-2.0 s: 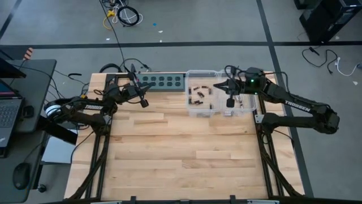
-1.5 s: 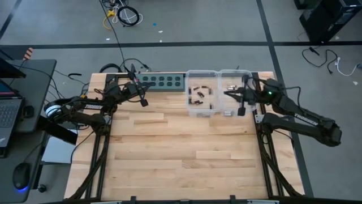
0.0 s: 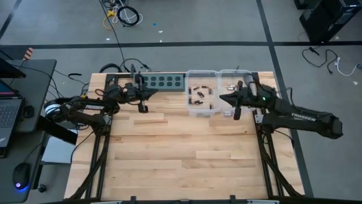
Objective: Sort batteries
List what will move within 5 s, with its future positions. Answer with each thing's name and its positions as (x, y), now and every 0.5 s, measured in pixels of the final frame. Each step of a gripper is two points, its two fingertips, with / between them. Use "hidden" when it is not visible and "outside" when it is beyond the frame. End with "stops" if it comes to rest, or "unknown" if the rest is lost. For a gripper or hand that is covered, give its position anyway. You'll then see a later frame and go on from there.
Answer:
robot's left gripper: (157, 89)/(157, 89) (159, 88)/(159, 88) (159, 87)/(159, 87) (159, 86)/(159, 86) (158, 97)/(158, 97) (145, 99)/(145, 99) (152, 111)/(152, 111) (142, 113)/(142, 113) (133, 117)/(133, 117) (140, 123)/(140, 123) (140, 116)/(140, 116)
robot's right gripper: (220, 97)/(220, 97) (207, 115)/(207, 115) (218, 126)/(218, 126) (231, 121)/(231, 121) (231, 120)/(231, 120) (231, 120)/(231, 120) (231, 119)/(231, 119) (232, 119)/(232, 119) (236, 120)/(236, 120) (232, 127)/(232, 127) (227, 124)/(227, 124)

